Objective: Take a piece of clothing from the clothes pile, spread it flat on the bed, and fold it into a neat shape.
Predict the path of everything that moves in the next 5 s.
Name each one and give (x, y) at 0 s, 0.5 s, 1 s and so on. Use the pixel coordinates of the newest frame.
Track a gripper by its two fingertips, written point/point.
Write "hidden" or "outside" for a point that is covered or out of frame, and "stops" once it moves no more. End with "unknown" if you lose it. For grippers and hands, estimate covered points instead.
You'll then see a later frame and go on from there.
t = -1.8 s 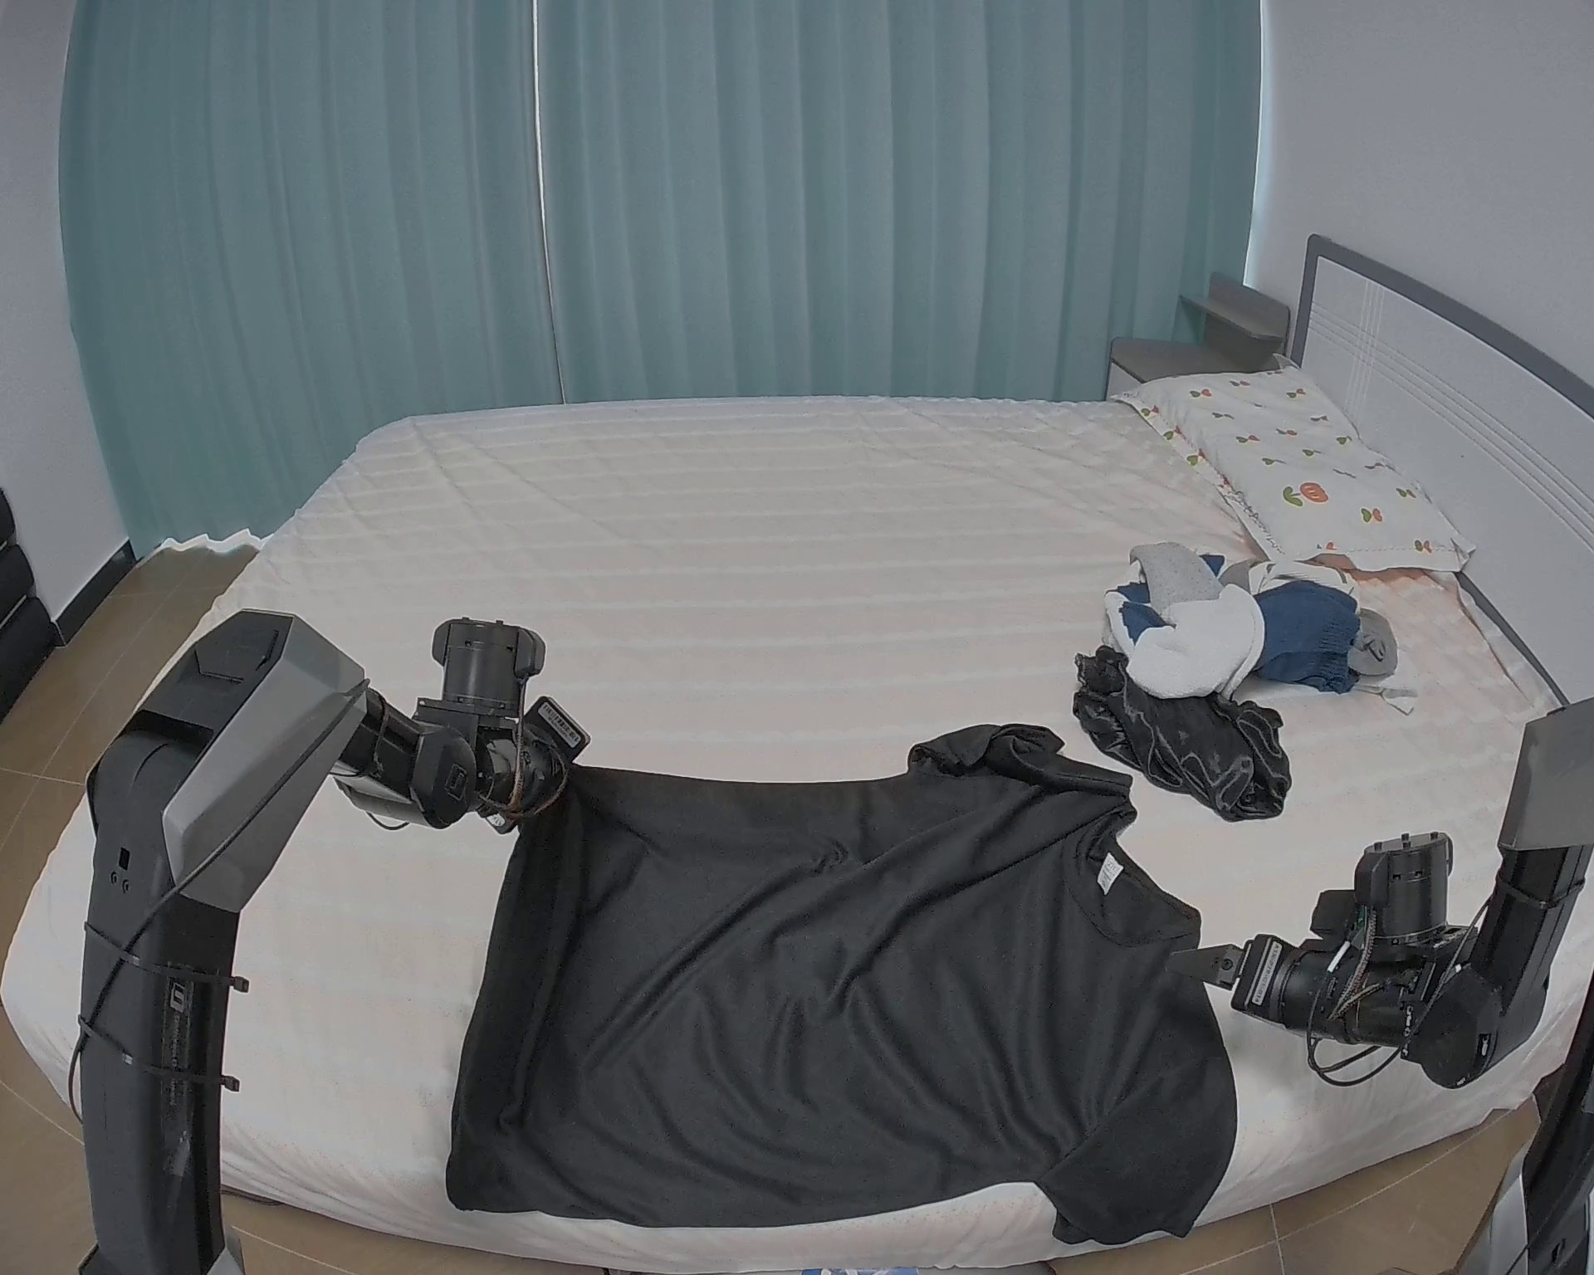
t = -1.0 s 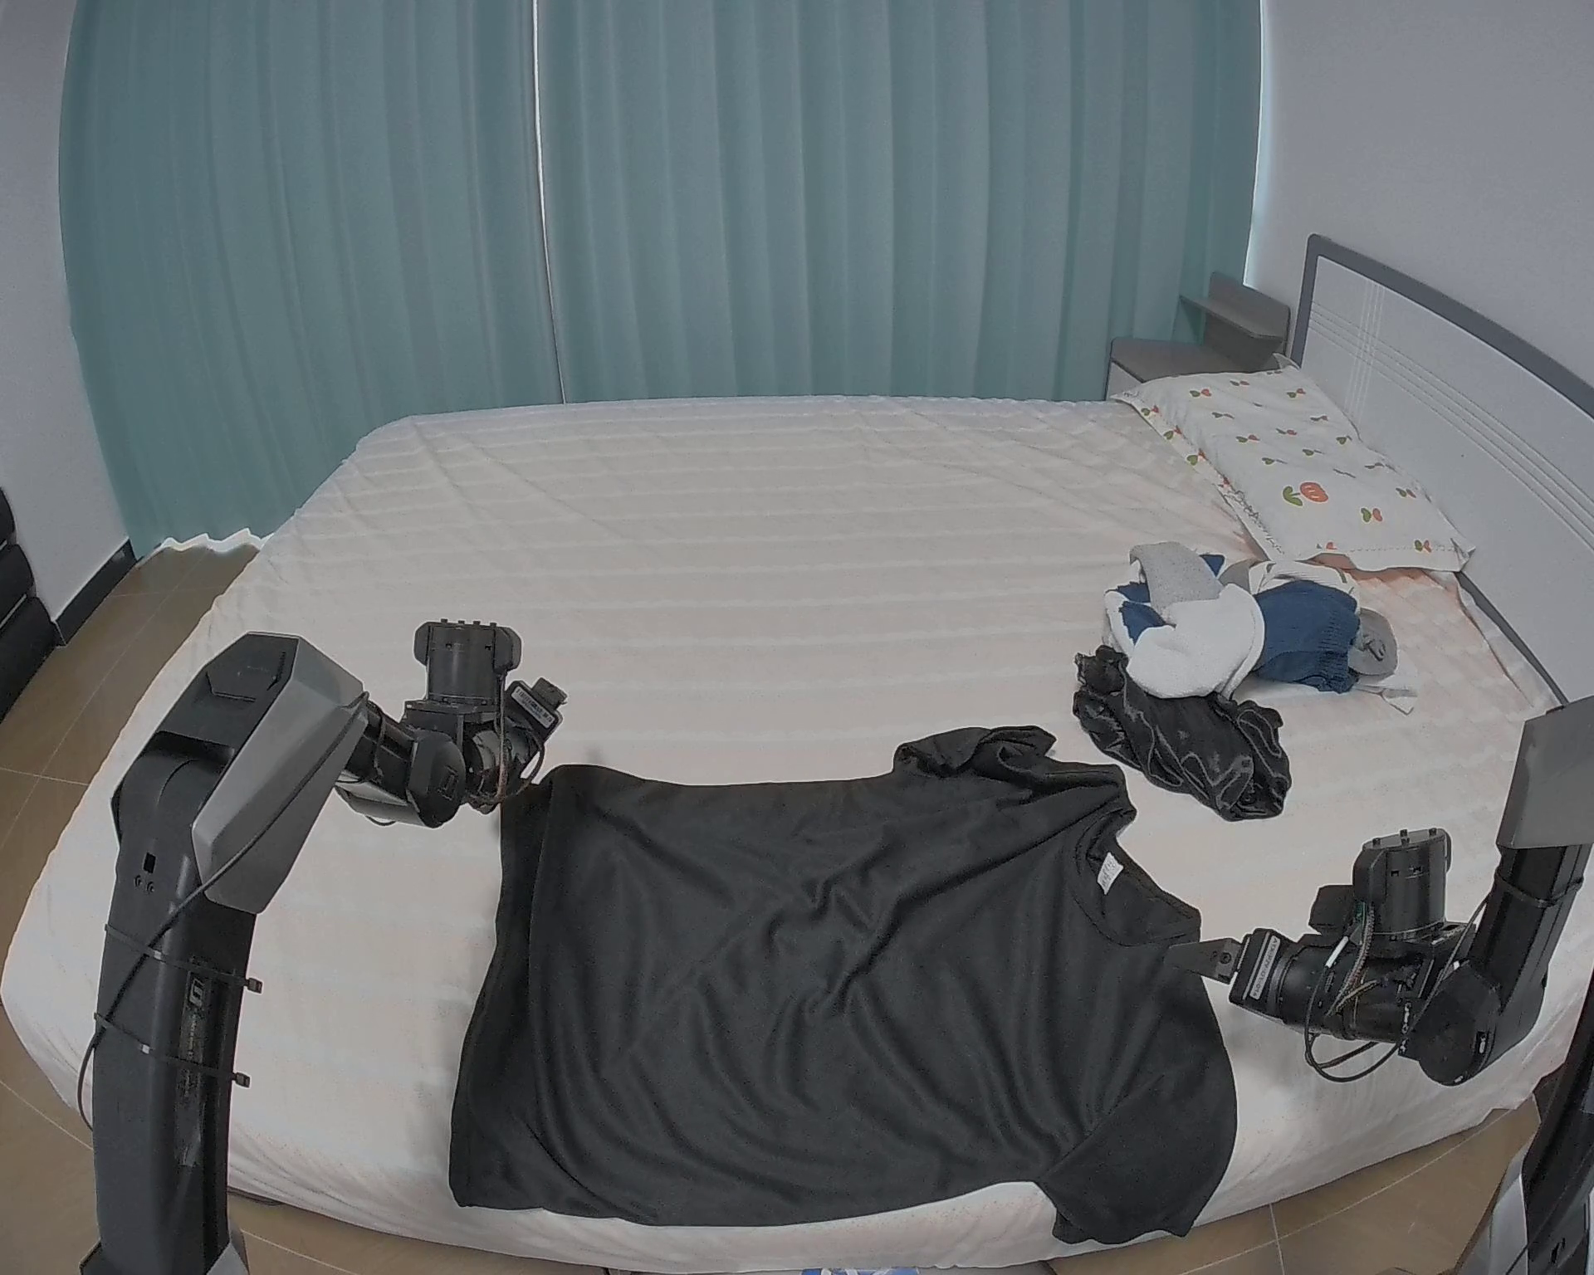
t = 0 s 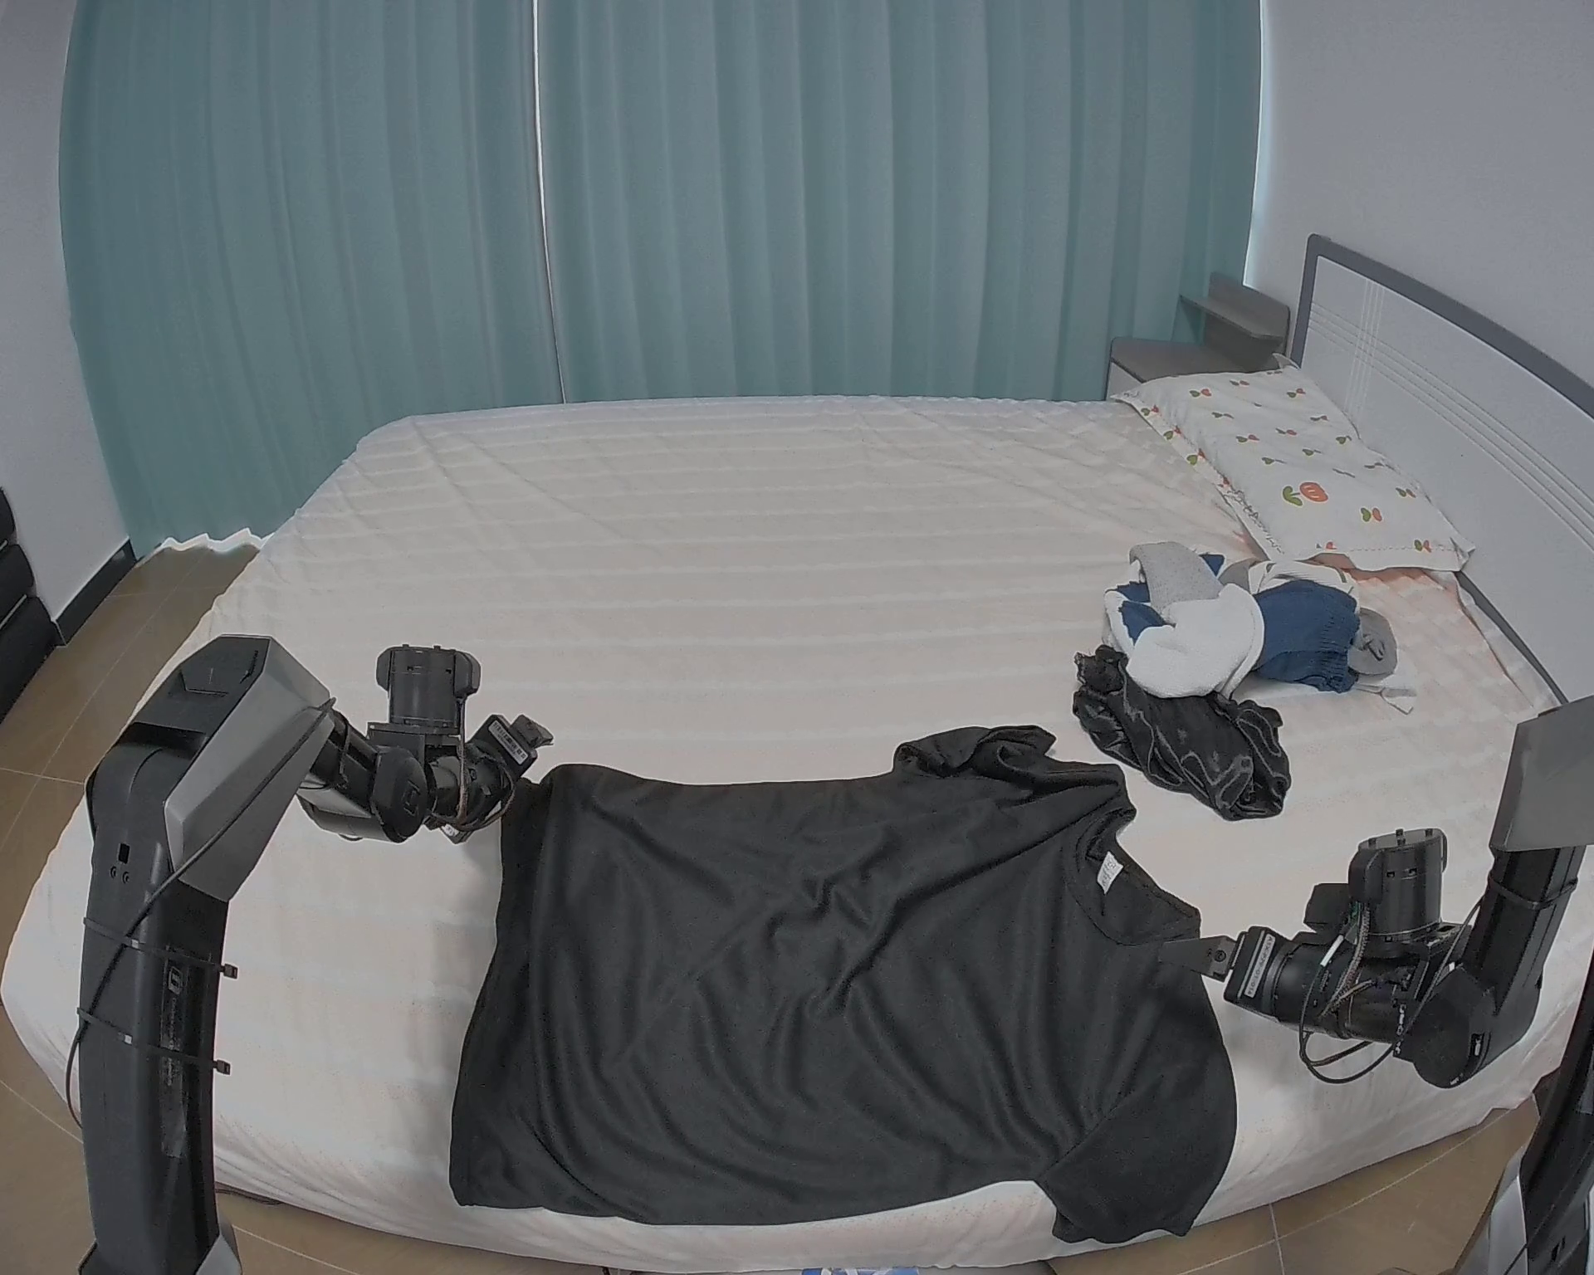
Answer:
black T-shirt: (842, 991) (837, 988) (833, 984) (832, 982) (832, 972) (834, 926) (834, 899) stops
robot's left gripper: (489, 808)/(551, 740) (505, 768)/(508, 764) (481, 735)/(484, 732) (454, 780)/(507, 708) (448, 854)/(504, 773) (444, 972)/(511, 897) (459, 1049)/(548, 1004) (450, 1061)/(548, 1030) (494, 1055)/(499, 1053) (448, 1069)/(453, 1068) (427, 1075)/(433, 1074)
robot's right gripper: (1168, 943)/(1239, 978) (1165, 947)/(1237, 981) (1164, 947)/(1235, 982) (1162, 951)/(1234, 985) (1164, 954)/(1236, 988) (1166, 951)/(1237, 986) (1166, 951)/(1237, 986) (1166, 951)/(1236, 986) (1166, 950)/(1237, 985) (1170, 952)/(1240, 987) (1173, 979)/(1243, 1012)

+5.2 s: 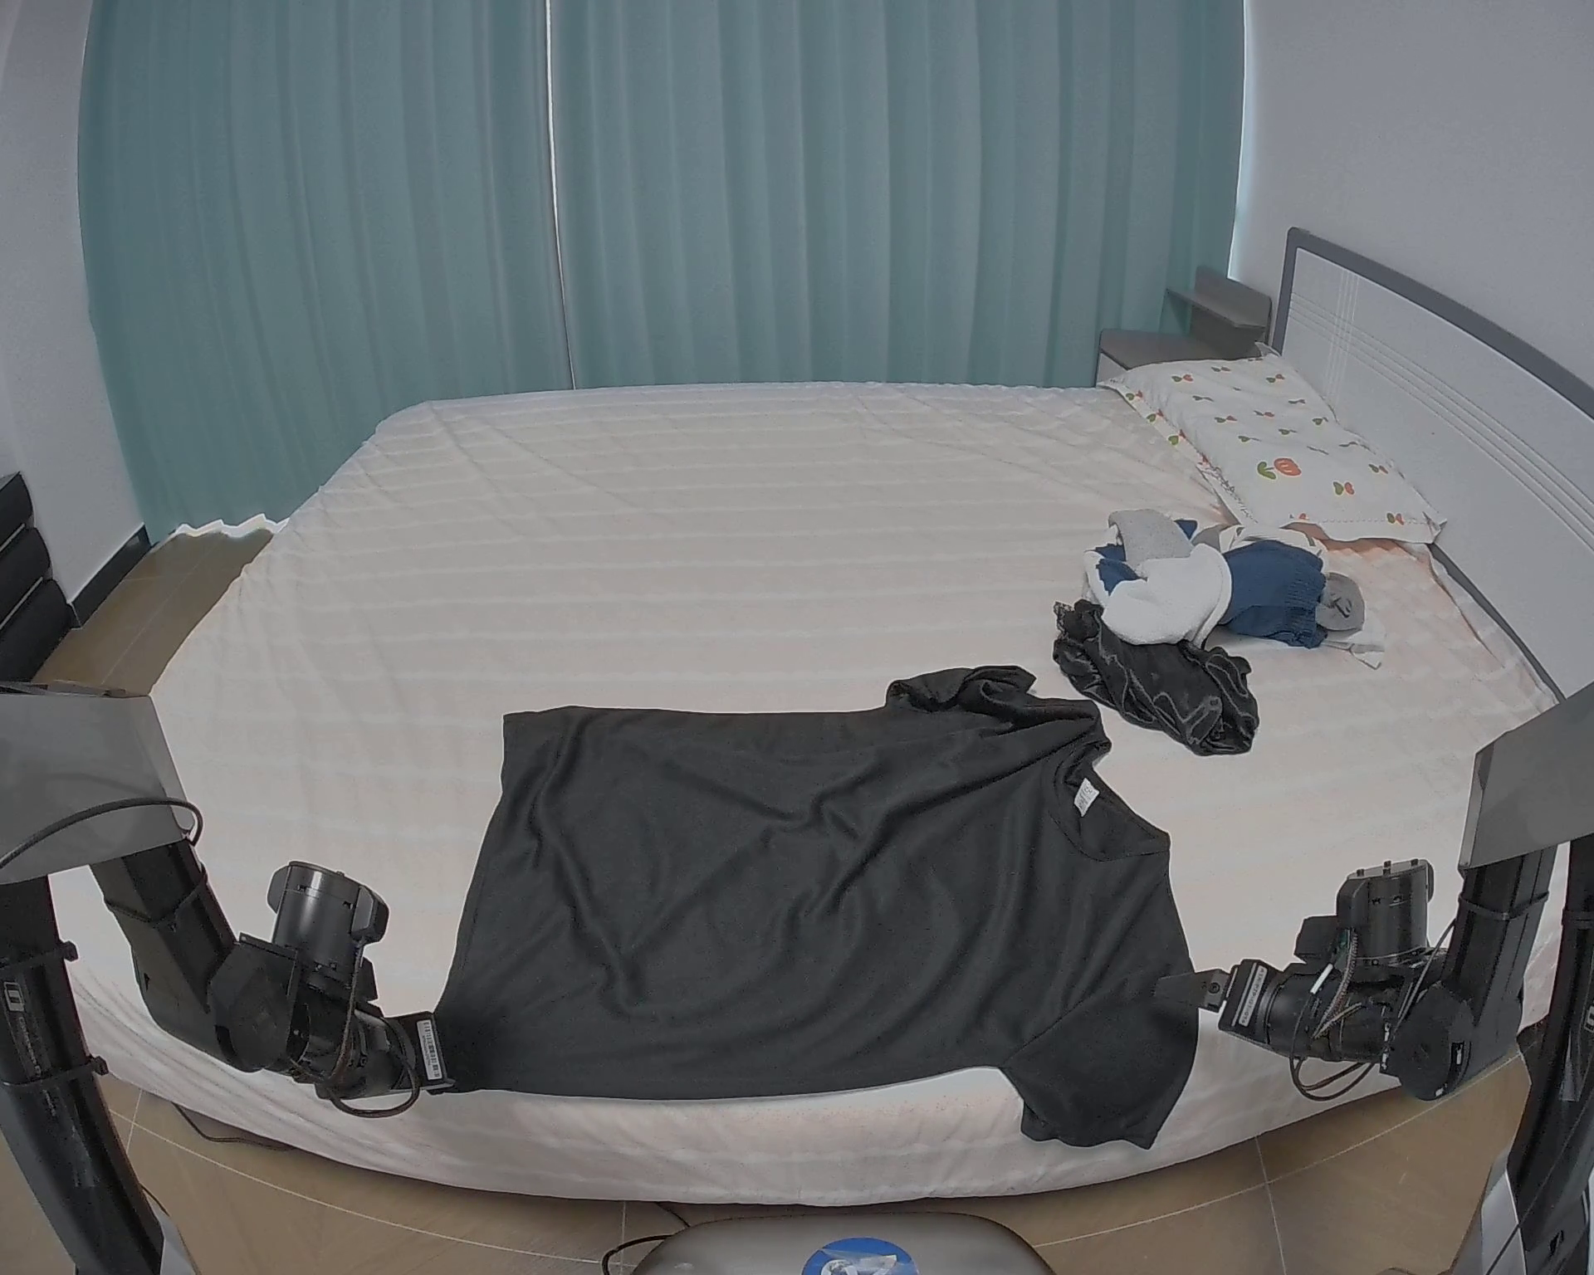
black T-shirt: (822, 901) (823, 901) (827, 902) (836, 905) (839, 909) (836, 913) (834, 927) (834, 949) (840, 960) (858, 967) (864, 995)
robot's left gripper: (427, 1070)/(433, 1069) (427, 1070)/(433, 1069) (429, 1075)/(435, 1075) (430, 1080)/(436, 1079) (430, 1082)/(436, 1081) (402, 1085)/(469, 1075) (383, 1013)/(477, 969) (387, 982)/(475, 929) (393, 988)/(479, 933) (404, 986)/(486, 923) (419, 996)/(501, 933)
robot's right gripper: (1163, 978)/(1233, 1011) (1162, 997)/(1186, 1008) (1214, 1036)/(1218, 1037) (1243, 1050)/(1247, 1051) (1232, 1107)/(1237, 1106) (1210, 1077)/(1265, 1073) (1191, 937)/(1267, 959) (1128, 879)/(1207, 902) (1070, 787)/(1151, 823) (1034, 726)/(1115, 763) (1022, 708)/(1100, 745)

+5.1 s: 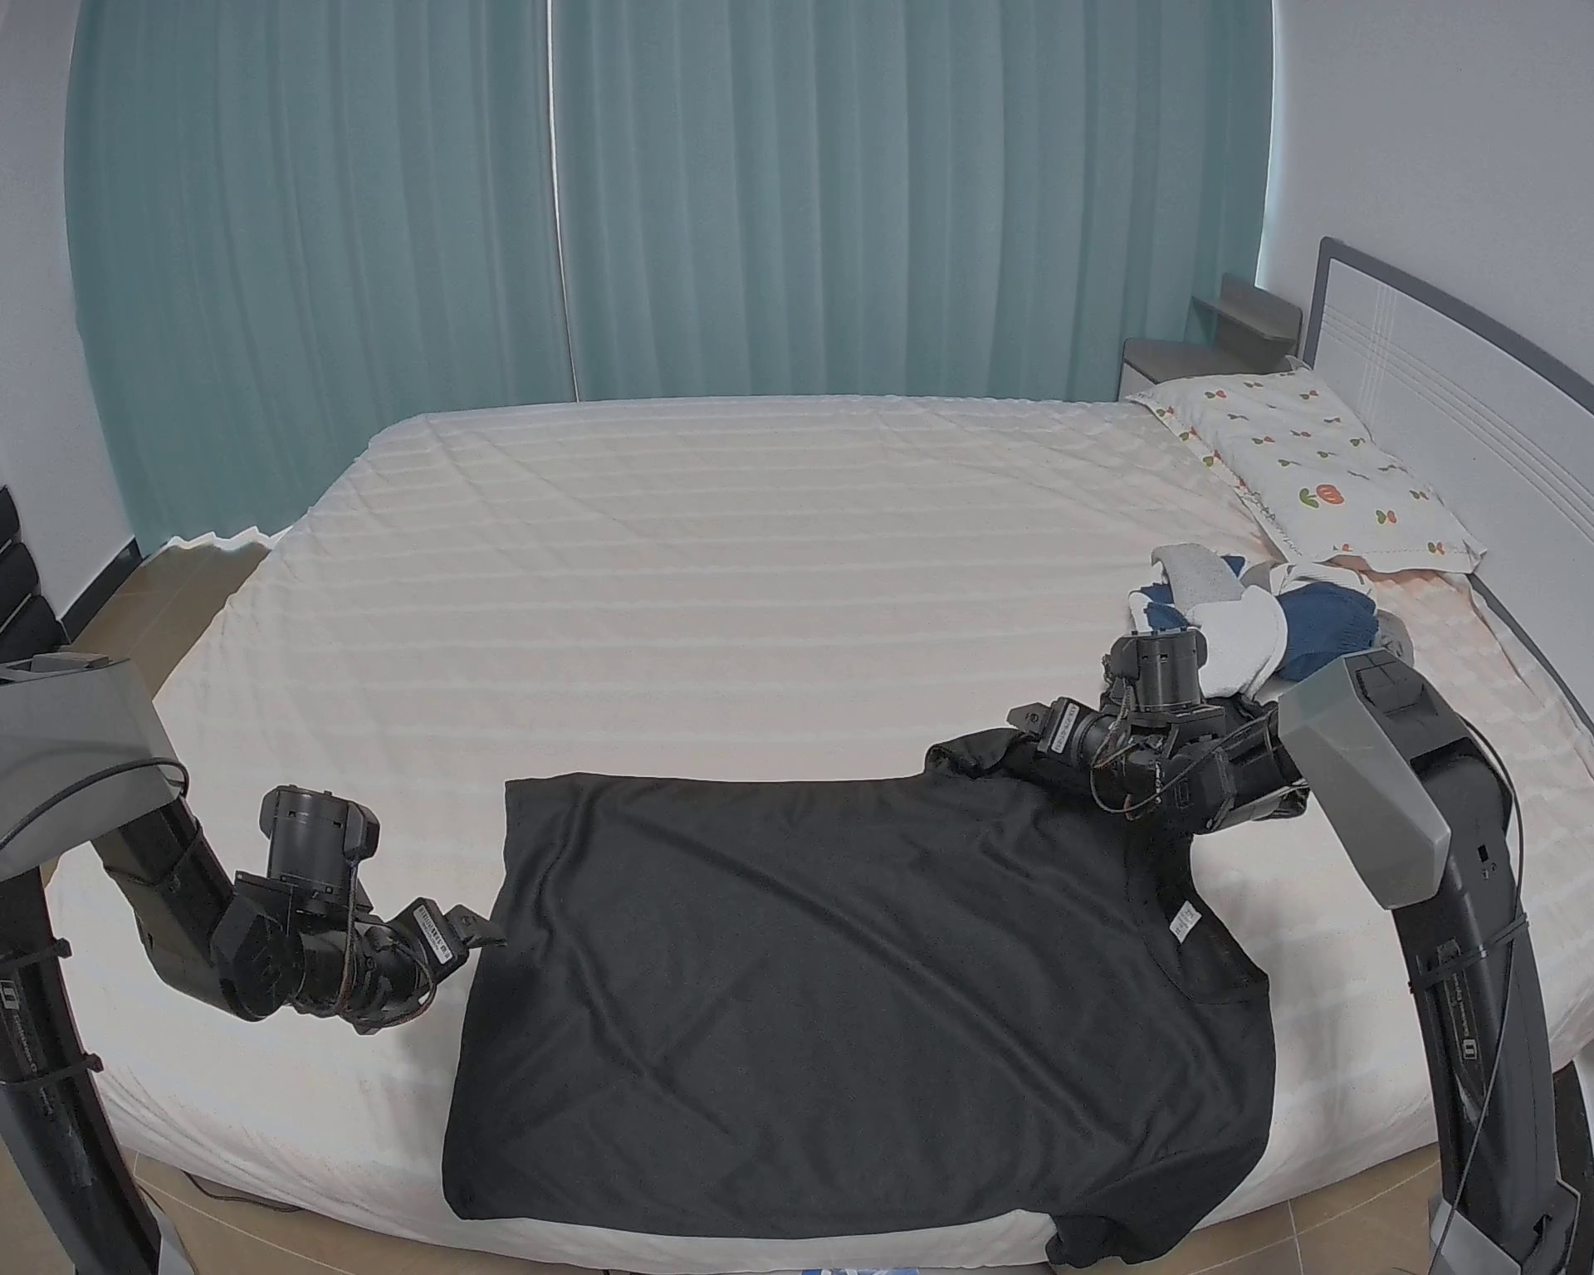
robot's right gripper: (1018, 708)/(1095, 744) (1030, 715)/(1057, 728) (1055, 667)/(1059, 669) (1028, 609)/(1092, 648) (1009, 723)/(1081, 739) (1035, 753)/(1062, 755) (1067, 720)/(1073, 720) (1047, 681)/(1119, 705) (1027, 737)/(1085, 748) (1090, 694)/(1094, 695) (1080, 697)/(1101, 702)

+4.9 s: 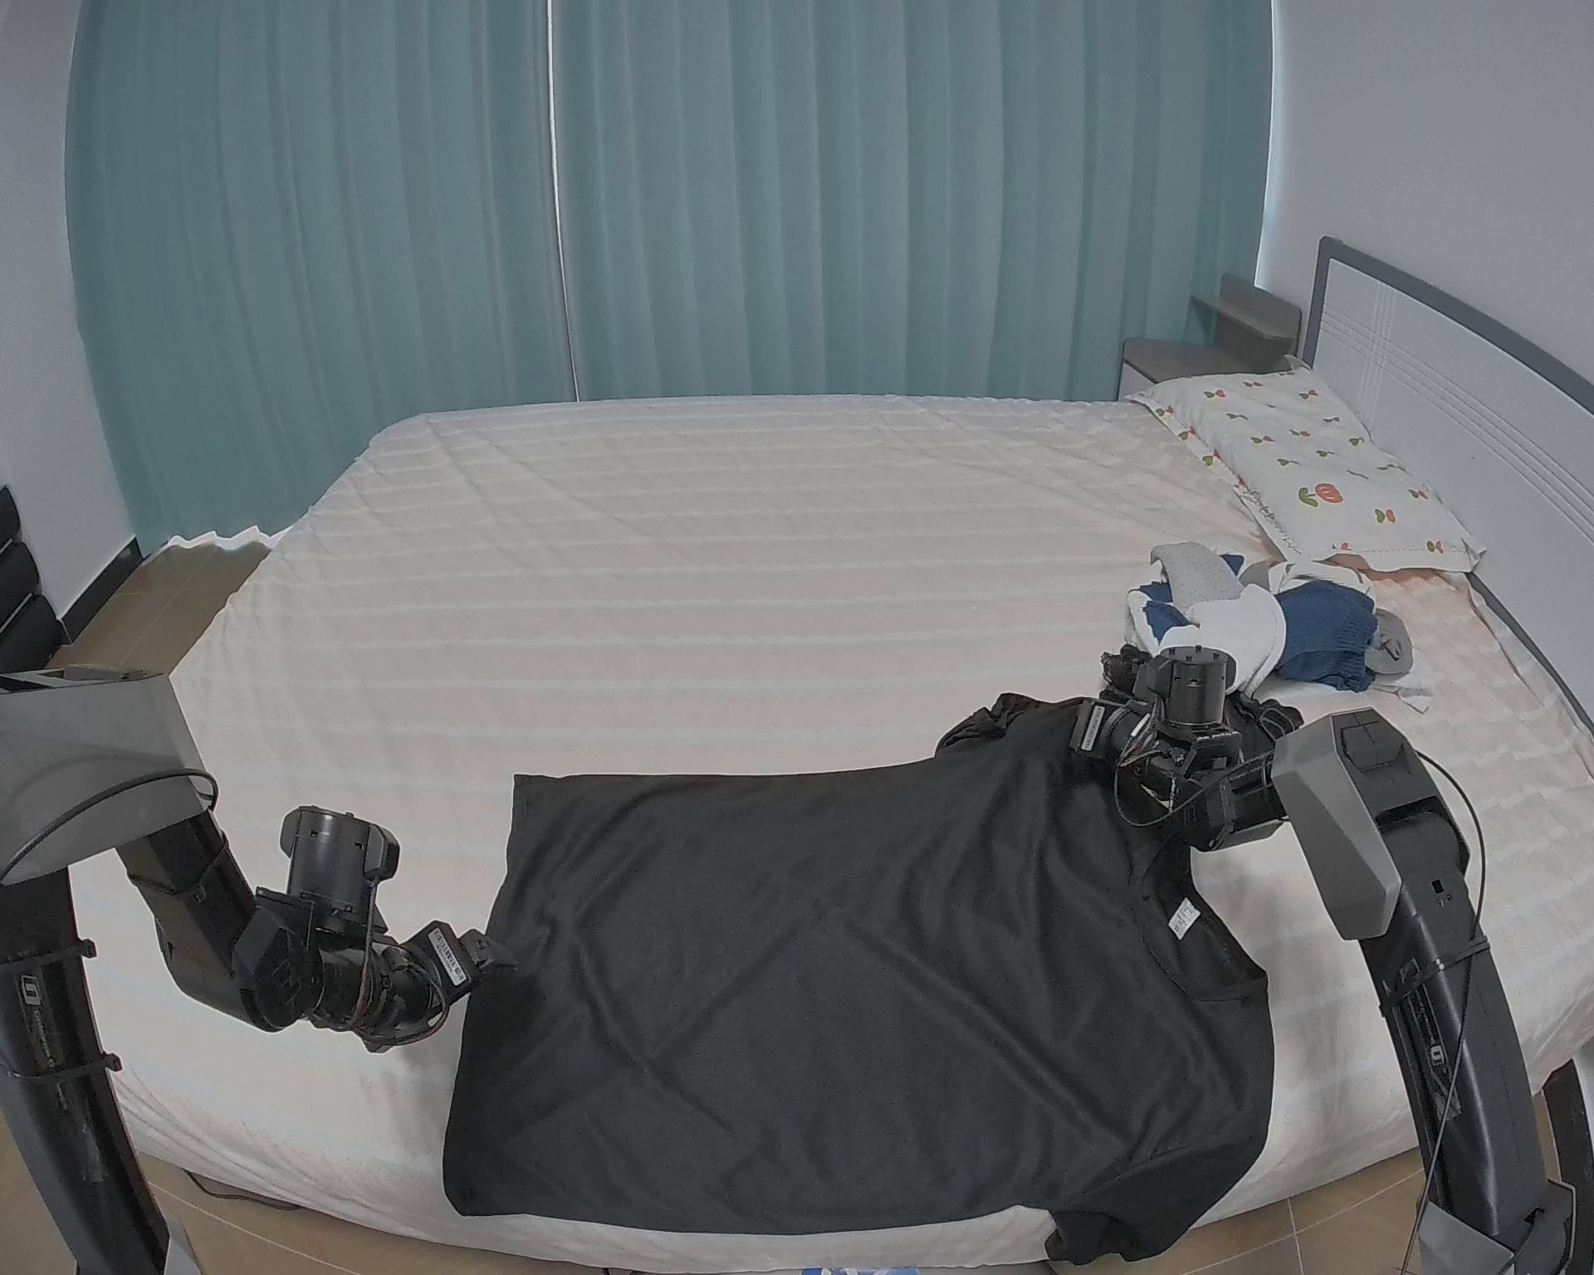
black T-shirt: (869, 994) (869, 994) (869, 994) (869, 994) (869, 994) (867, 955) (864, 891) (864, 869) stops
robot's left gripper: (430, 1020)/(513, 962) (430, 1020)/(513, 961) (430, 1021)/(513, 962) (432, 1021)/(516, 963) (432, 1022)/(515, 963) (434, 1022)/(516, 959) (444, 1053)/(536, 1015) (456, 1058)/(555, 1041) (471, 1047)/(572, 1039) (483, 1035)/(587, 1031) (528, 1038)/(540, 1037)
robot's right gripper: (1088, 701)/(1094, 702) (1068, 686)/(1138, 711) (1099, 724)/(1125, 734) (1125, 727)/(1129, 728) (1105, 720)/(1170, 750) (1149, 784)/(1219, 819) (1199, 904)/(1260, 952) (1201, 939)/(1257, 992) stops

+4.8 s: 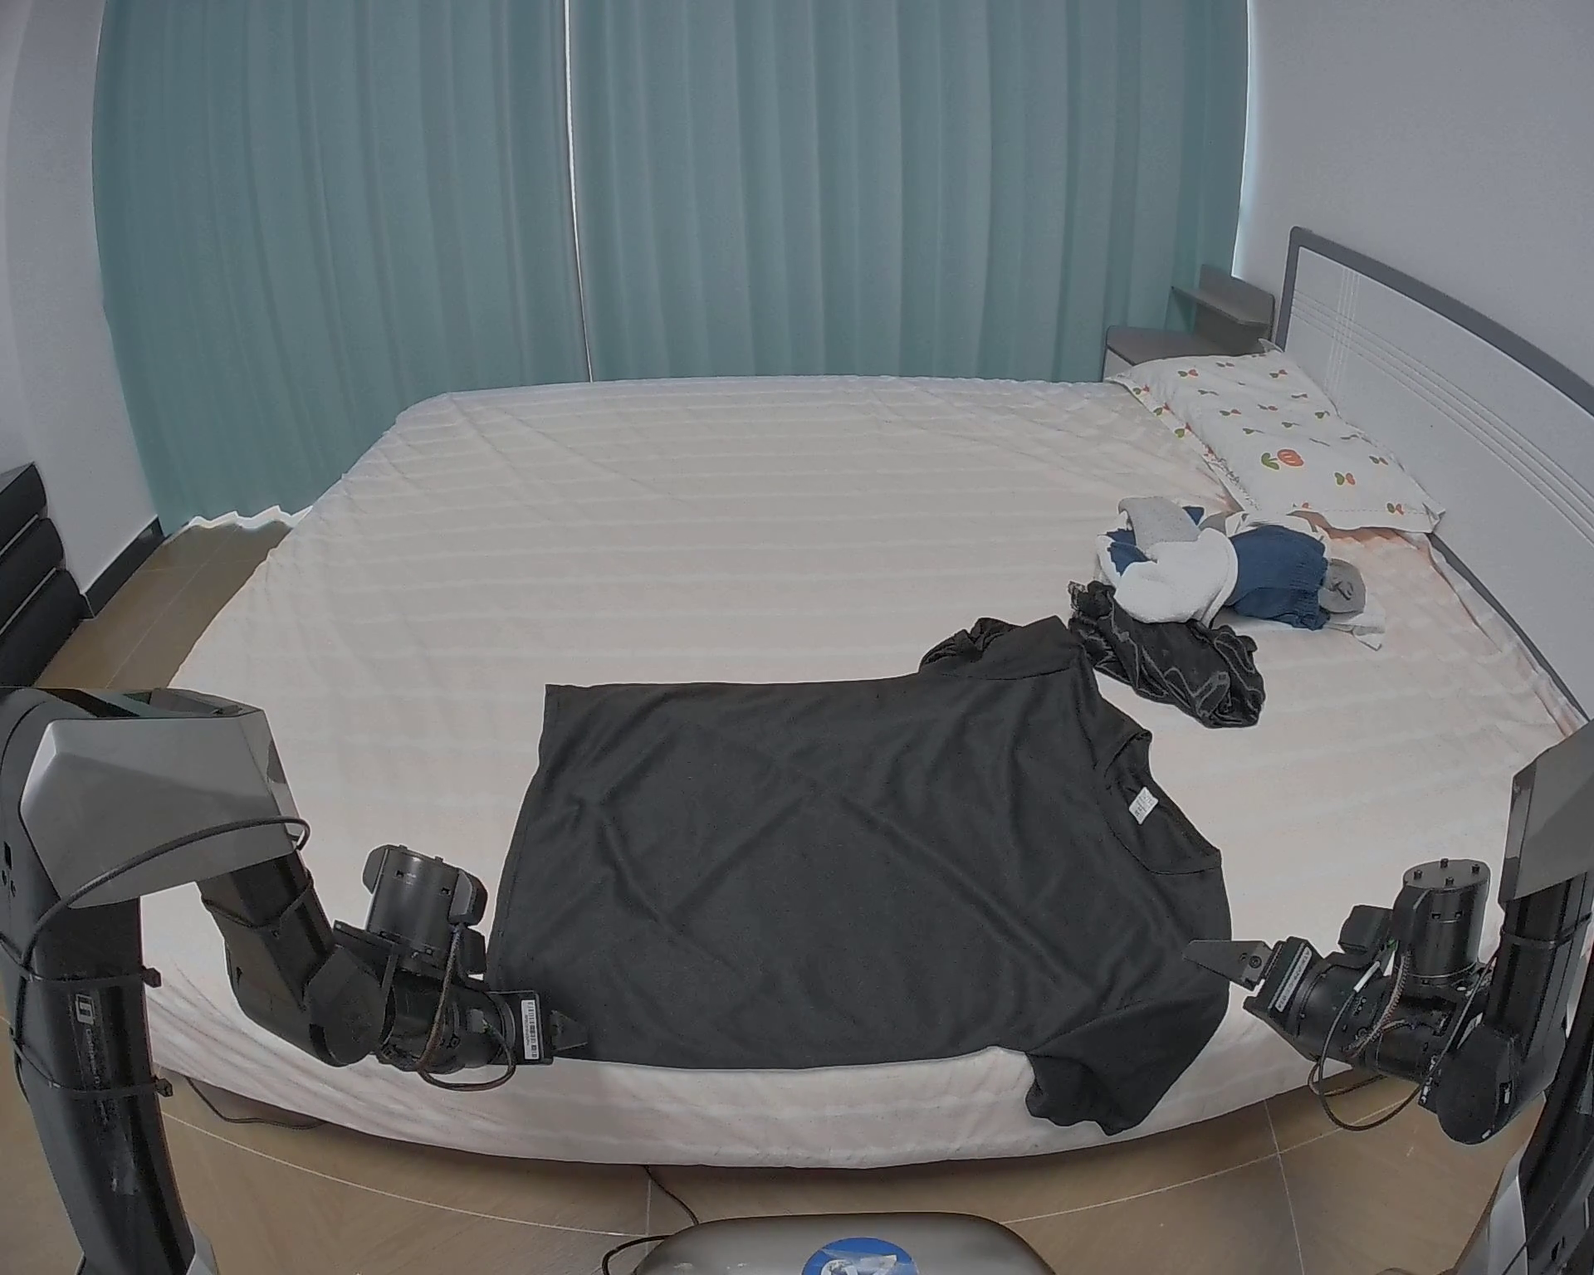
robot's left gripper: (501, 1037)/(583, 1034) (523, 1029)/(529, 1027) (495, 1010)/(500, 1008) (481, 1009)/(485, 1007) (484, 1009)/(489, 1006) (485, 1007)/(490, 1004) (486, 993)/(491, 990) stops
robot's right gripper: (1193, 943)/(1250, 994) (1192, 948)/(1249, 998) (1191, 955)/(1251, 997) (1187, 966)/(1250, 997) (1177, 960)/(1242, 983) (1204, 926)/(1211, 928) (1197, 855)/(1200, 857) (1161, 812)/(1219, 836) (1185, 884)/(1242, 903) (1166, 971)/(1225, 970) (1149, 976)/(1208, 973)

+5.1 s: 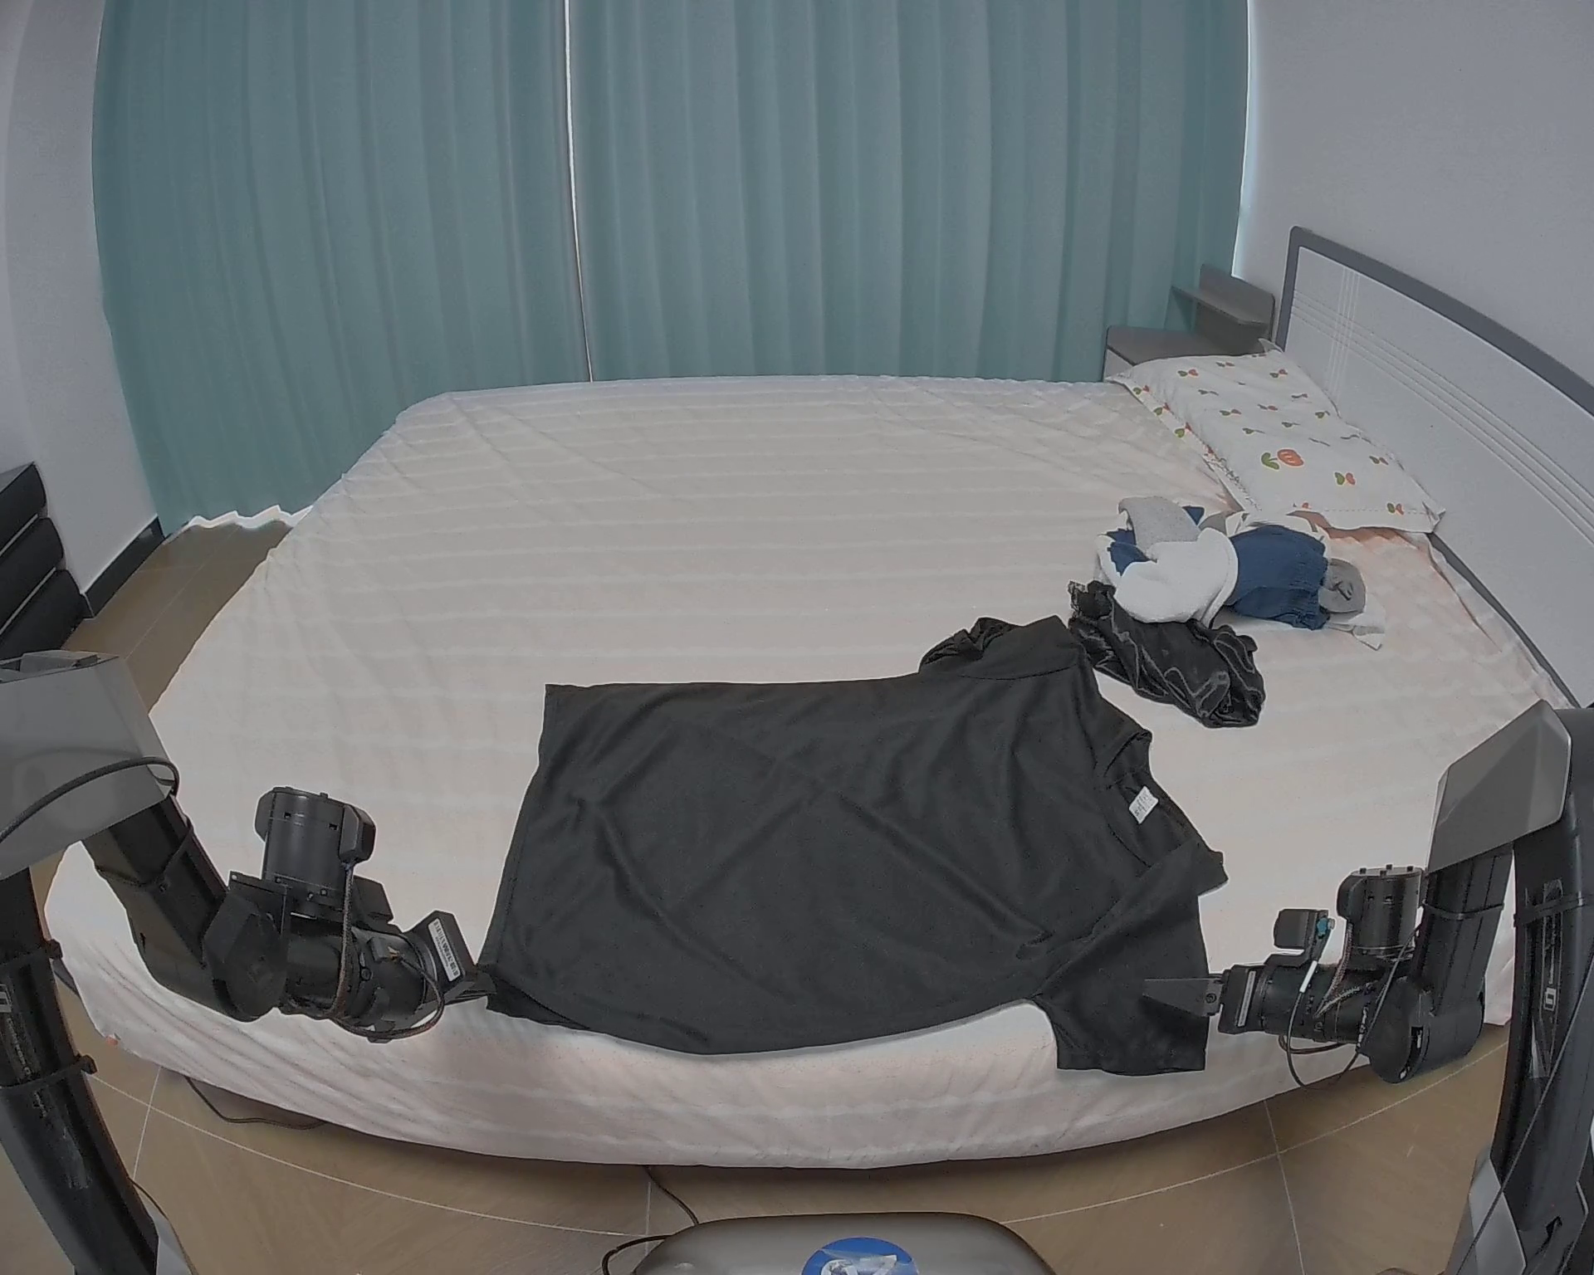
black T-shirt: (862, 857) (862, 859) (869, 864) (869, 872) (872, 887) (876, 903) (878, 892) (879, 865) (877, 853) stops
robot's left gripper: (489, 987)/(494, 984) (489, 991)/(494, 988) (487, 1013)/(492, 1011) (484, 1057)/(490, 1055) (473, 1074)/(479, 1073) (456, 1110)/(463, 1109) (460, 1052)/(466, 1050) (465, 964)/(469, 961) (449, 938)/(454, 934) (440, 924)/(444, 920) (454, 918)/(459, 914)
robot's right gripper: (1148, 978)/(1205, 974) (1200, 981)/(1203, 981) (1241, 1018)/(1244, 1018) (1263, 1031)/(1266, 1031) (1280, 1060)/(1283, 1060) (1282, 1086)/(1285, 1086) (1280, 1025)/(1282, 1024) (1289, 921)/(1291, 922) (1294, 908)/(1296, 909) (1310, 863)/(1312, 864) (1292, 879)/(1294, 879)

